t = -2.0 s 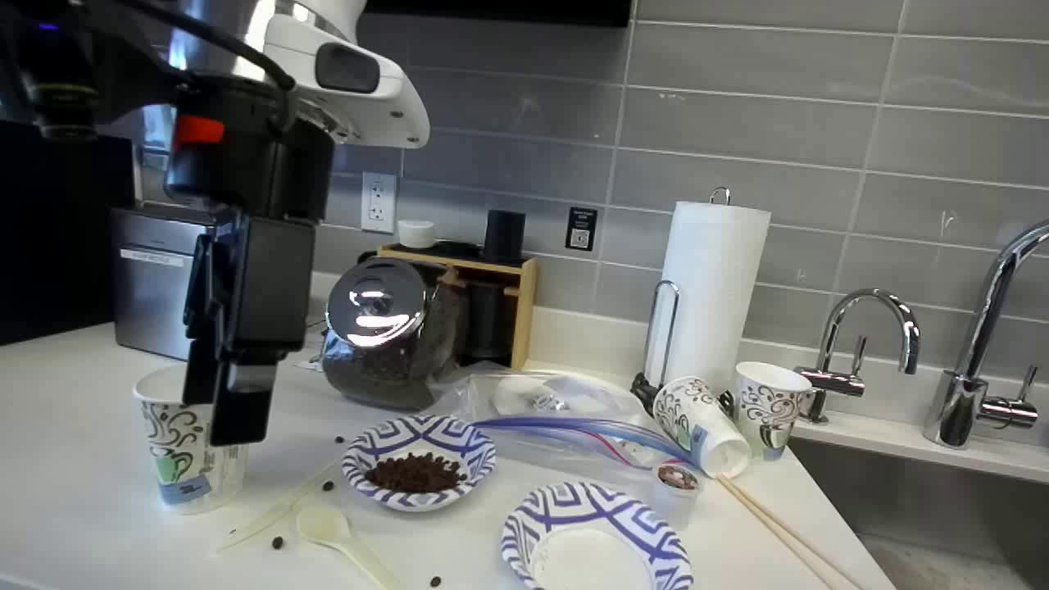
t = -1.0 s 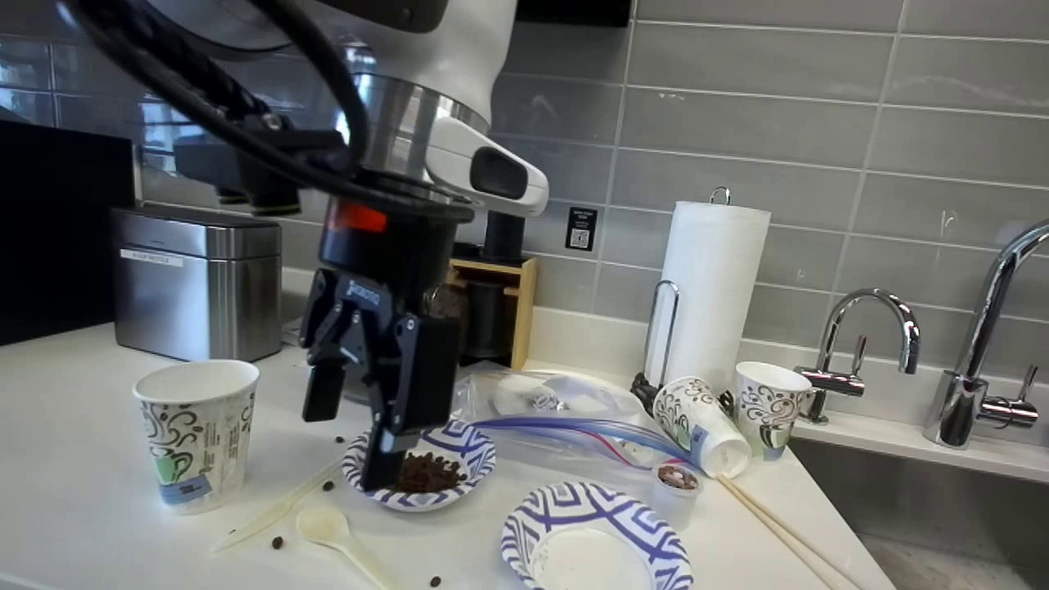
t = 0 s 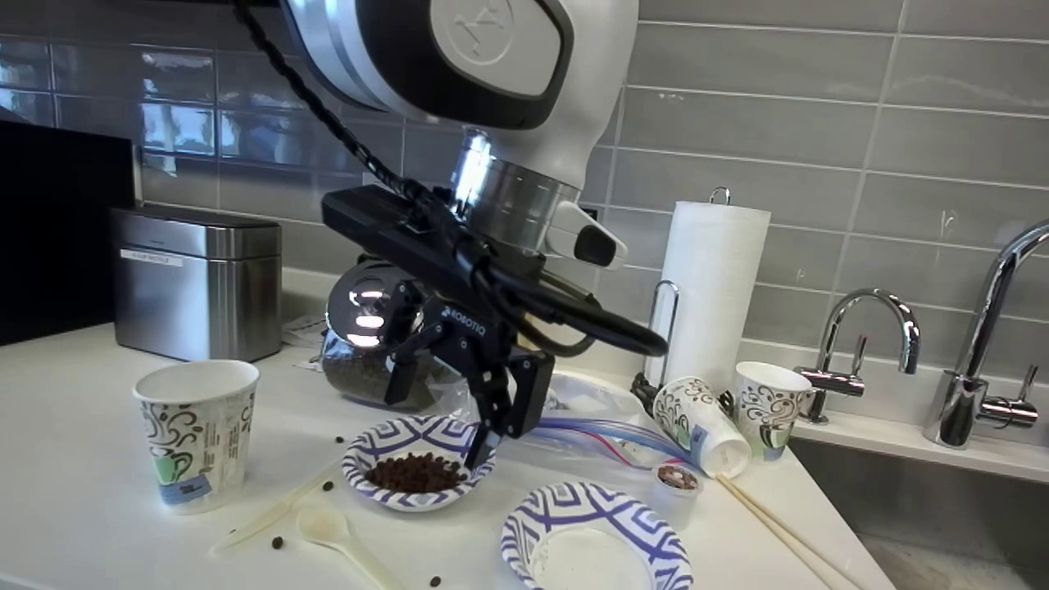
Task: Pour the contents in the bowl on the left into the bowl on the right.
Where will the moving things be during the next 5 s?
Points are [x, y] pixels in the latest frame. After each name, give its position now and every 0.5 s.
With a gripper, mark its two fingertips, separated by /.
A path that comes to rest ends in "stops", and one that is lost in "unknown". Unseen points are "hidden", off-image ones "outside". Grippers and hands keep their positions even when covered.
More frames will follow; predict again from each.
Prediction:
blue patterned paper bowl: [418, 462] [418, 462] [418, 462] [418, 462] [418, 462] [409, 461] [398, 461] [398, 461] [399, 460] [401, 453] [407, 432]
pile of coffee beans: [415, 474] [415, 474] [415, 474] [415, 474] [415, 474] [406, 473] [395, 472] [395, 472] [395, 471] [398, 465] [405, 444]
gripper: [474, 466]/[398, 408] [486, 478]/[412, 414] [520, 479]/[447, 416] [521, 460]/[452, 404] [512, 468]/[447, 414] [496, 469]/[447, 428] [486, 475]/[448, 444] [491, 490]/[440, 448] [463, 487]/[451, 477] [459, 481]/[457, 479] [452, 475]/[450, 473]

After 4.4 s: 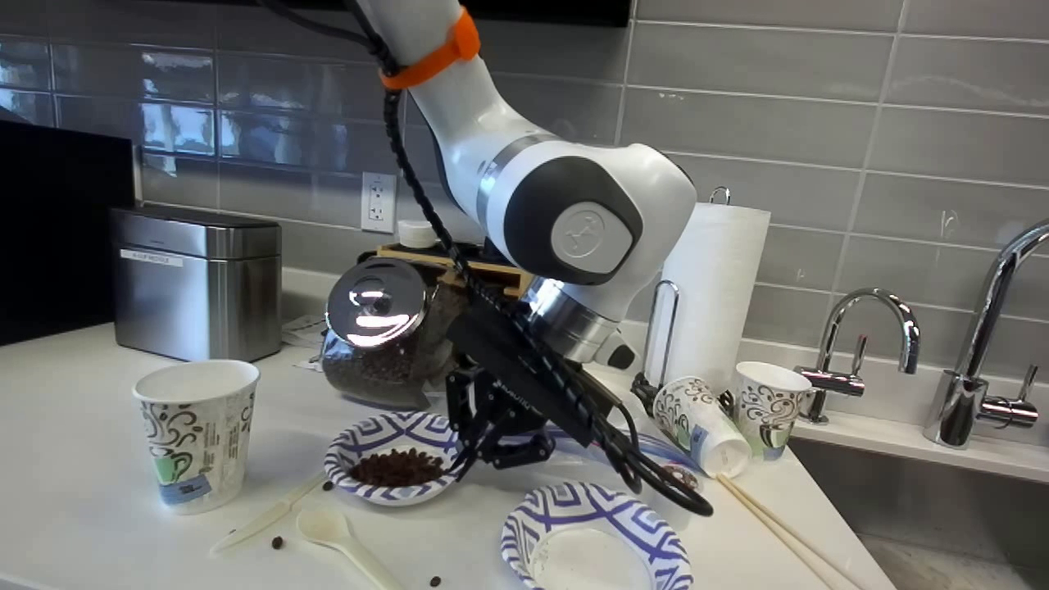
blue patterned paper bowl: [400, 457] [406, 437] [412, 416] [422, 397] [480, 409] [538, 421] [576, 426] [603, 428] [631, 431] [639, 434] [644, 437]
pile of coffee beans: [397, 469] [403, 448] [410, 427] [420, 409] [479, 422] [538, 435] [576, 441] [604, 443] [632, 445] [639, 451] [643, 457]
gripper: [459, 481]/[457, 480] [450, 475]/[449, 474] [468, 464]/[466, 462] [487, 428]/[485, 426] [537, 424]/[535, 422] [615, 443]/[612, 441] [650, 444]/[647, 442] [651, 443]/[648, 442] [708, 438]/[705, 437] [719, 423]/[716, 422] [723, 423]/[719, 422]

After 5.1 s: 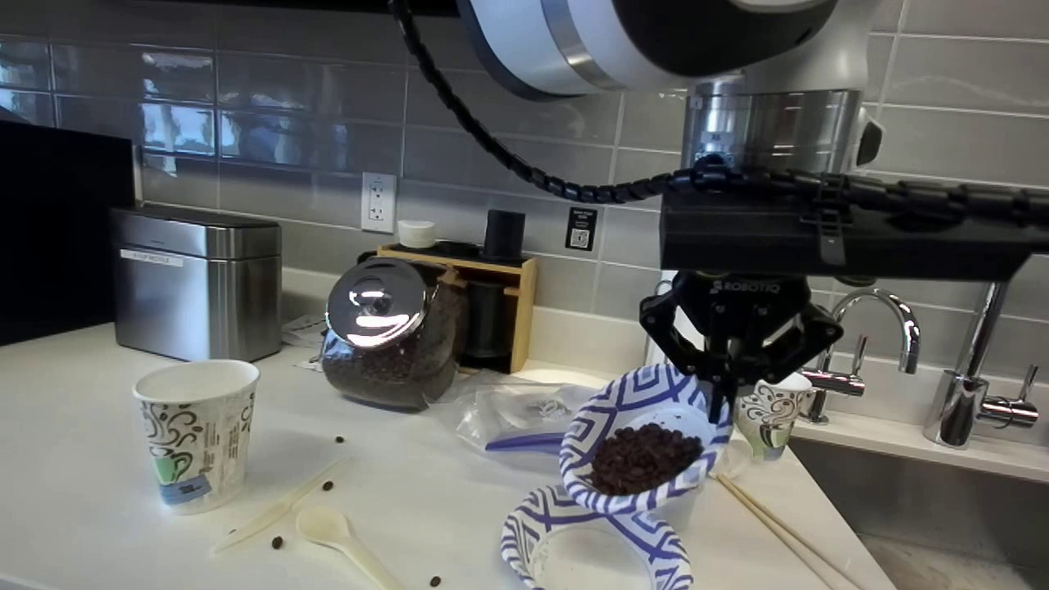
blue patterned paper bowl: [646, 438] [655, 438] [664, 438] [675, 432] [687, 427] [694, 411] [697, 388] [696, 372] [681, 378] stops
pile of coffee beans: [644, 459] [652, 462] [659, 465] [668, 463] [678, 461] [676, 460] [667, 458] [652, 464] [623, 495] [616, 511] [610, 518]
gripper: [722, 421]/[719, 421] [727, 410]/[724, 410] [737, 404]/[733, 405] [742, 392]/[739, 393] [738, 392]/[735, 393] [762, 347]/[759, 348] [759, 333]/[756, 335] [745, 306]/[742, 308] [729, 311]/[726, 313] [724, 314]/[721, 316] [717, 305]/[714, 307]

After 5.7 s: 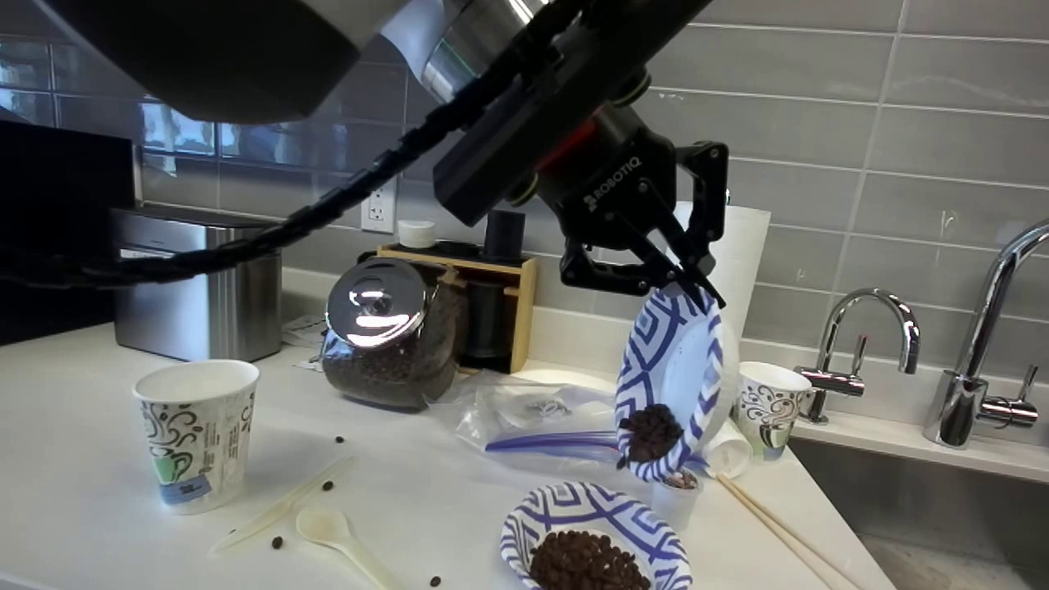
blue patterned paper bowl: [674, 379] [681, 362] [689, 349] [697, 336] [708, 314] [717, 297] [723, 288] [721, 317] [684, 367] [600, 402] [548, 410]
pile of coffee beans: [605, 529] [602, 535] [598, 542] [594, 551] [588, 562] stops
gripper: [715, 304]/[712, 306] [711, 282]/[708, 284] [714, 264]/[712, 267] [710, 245]/[708, 248] [707, 220]/[705, 223] [719, 190]/[717, 194] [715, 184]/[714, 187] [724, 201]/[722, 205] [723, 269]/[720, 272] [656, 325]/[653, 327] [606, 381]/[603, 382]

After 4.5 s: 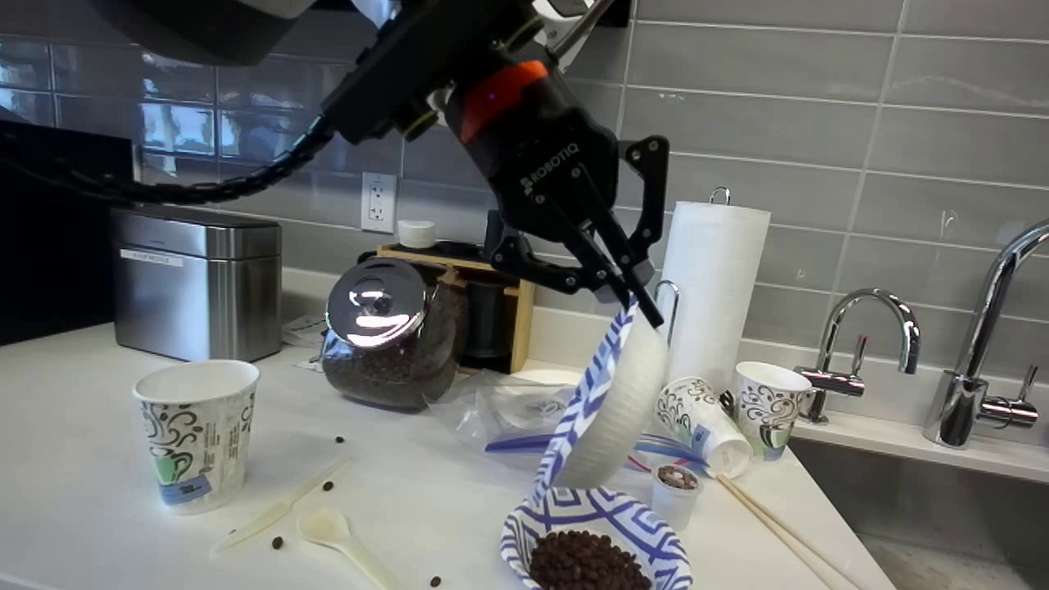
blue patterned paper bowl: [603, 402] [552, 410] [500, 418] [453, 427] [417, 439] [401, 451] [406, 457] [418, 461] [433, 492] stops
gripper: [660, 322]/[657, 324] [609, 378]/[606, 379] [564, 395]/[560, 395] [526, 404]/[523, 403] [487, 425]/[485, 425] [484, 446]/[481, 445] [484, 449]/[481, 448] [496, 455]/[493, 454] [516, 457]/[491, 451] [563, 447]/[484, 431] [582, 433]/[483, 418]

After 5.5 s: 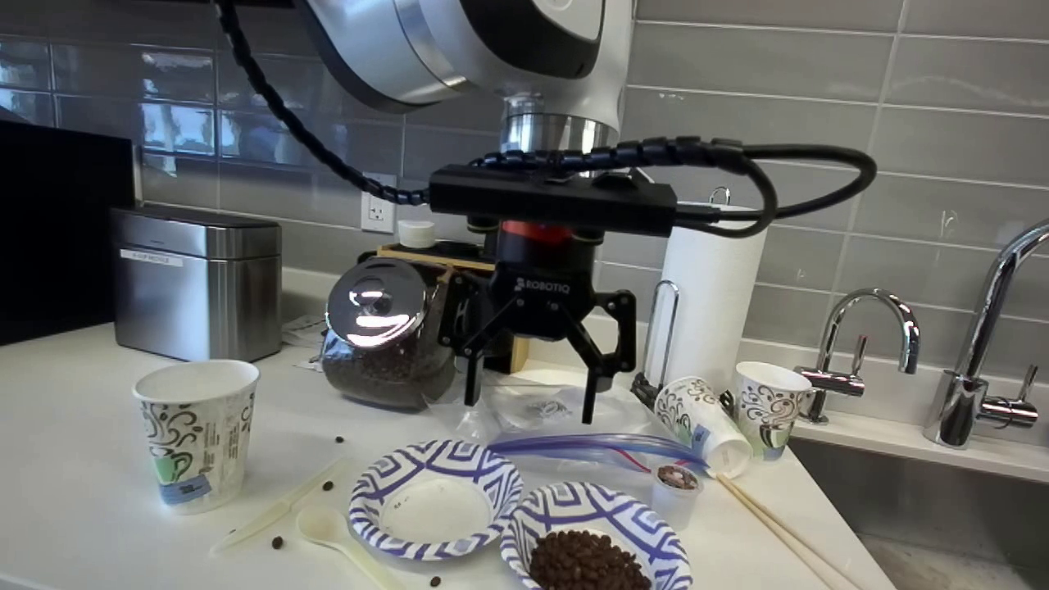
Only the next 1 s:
gripper: [586, 422]/[479, 407] [589, 392]/[479, 377] [592, 364]/[480, 350]

